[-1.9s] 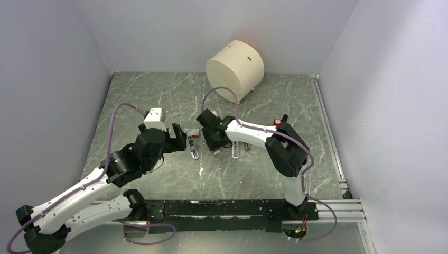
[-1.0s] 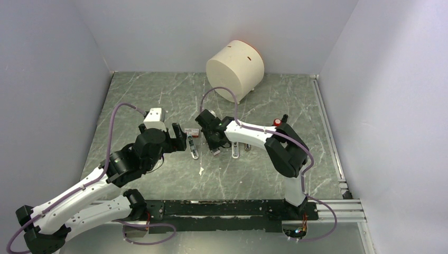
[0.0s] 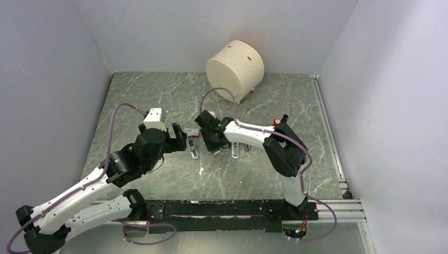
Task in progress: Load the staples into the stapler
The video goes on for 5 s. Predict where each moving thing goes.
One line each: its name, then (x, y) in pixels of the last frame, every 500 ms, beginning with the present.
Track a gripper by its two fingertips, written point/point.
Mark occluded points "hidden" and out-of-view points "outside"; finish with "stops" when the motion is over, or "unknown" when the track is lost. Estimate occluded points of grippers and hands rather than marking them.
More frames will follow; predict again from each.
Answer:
robot's right gripper: (211, 149)/(217, 146) (211, 149)/(216, 147) (212, 148)/(217, 146) (211, 145)/(215, 143) (205, 155)/(209, 153) (201, 165)/(208, 160) (201, 162)/(209, 159) (202, 161)/(211, 160) (204, 164)/(213, 162) stops

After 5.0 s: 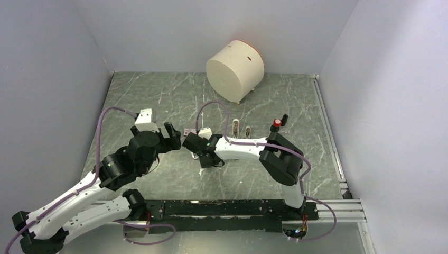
robot's right gripper: (207, 165)/(211, 164) (208, 162)/(211, 161) (230, 144)/(232, 144) (236, 144)/(239, 144) (234, 141)/(237, 141) (234, 142)/(237, 142) (234, 143)/(237, 143) (235, 145)/(237, 145) (234, 146)/(238, 146) (229, 140)/(236, 140) (213, 137)/(217, 136)

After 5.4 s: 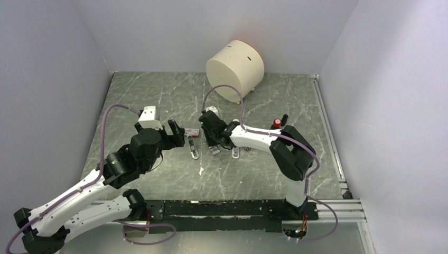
robot's right gripper: (209, 141)/(212, 140) (209, 143)/(214, 141) (210, 143)/(215, 141) (210, 143)/(215, 141) (210, 143)/(215, 141) (211, 143)/(214, 141) (211, 142)/(214, 141) (210, 143)/(213, 142) (204, 166)/(206, 164) (204, 169)/(209, 166) (203, 166)/(210, 163)

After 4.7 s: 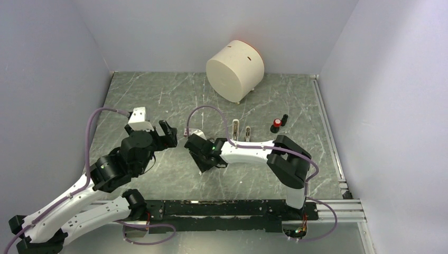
robot's left gripper: (154, 130)/(175, 128) (154, 130)/(175, 128) (154, 130)/(176, 128) (154, 130)/(176, 128) (154, 130)/(176, 128) (154, 130)/(175, 128) (154, 130)/(175, 128) (154, 130)/(176, 128) (149, 131)/(171, 127) (145, 132)/(166, 127) (145, 132)/(167, 127)
robot's right gripper: (202, 168)/(209, 164) (204, 166)/(211, 163) (207, 169)/(214, 166) (208, 170)/(211, 168) (207, 170)/(212, 168) (207, 169)/(211, 167) (207, 169)/(211, 167) (207, 167)/(210, 166) (201, 156)/(203, 155) (192, 148)/(194, 147) (193, 148)/(195, 148)

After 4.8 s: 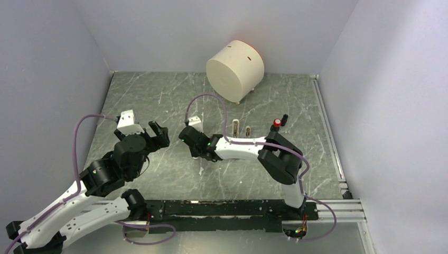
robot's right gripper: (194, 149)/(196, 148) (192, 147)/(195, 146) (192, 148)/(195, 148) (193, 148)/(195, 148) (193, 147)/(195, 146) (192, 148)/(195, 147) (193, 149)/(195, 148) (192, 150)/(195, 149) (193, 152)/(196, 151) (193, 153)/(198, 151) (200, 139)/(203, 139)

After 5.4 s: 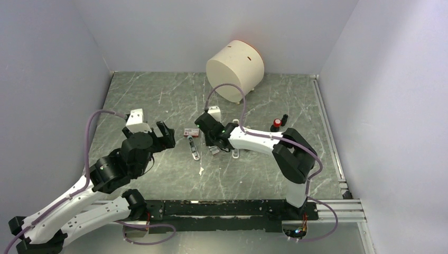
robot's left gripper: (151, 133)/(173, 129) (159, 133)/(180, 131) stops
robot's right gripper: (209, 140)/(214, 139) (210, 141)/(215, 140) (209, 140)/(213, 139) (210, 140)/(214, 139) (210, 139)/(212, 138) (211, 137)/(213, 136) (222, 154)/(225, 153) (224, 170)/(227, 168) (222, 166)/(228, 164) (223, 169)/(230, 167) (226, 172)/(233, 169)

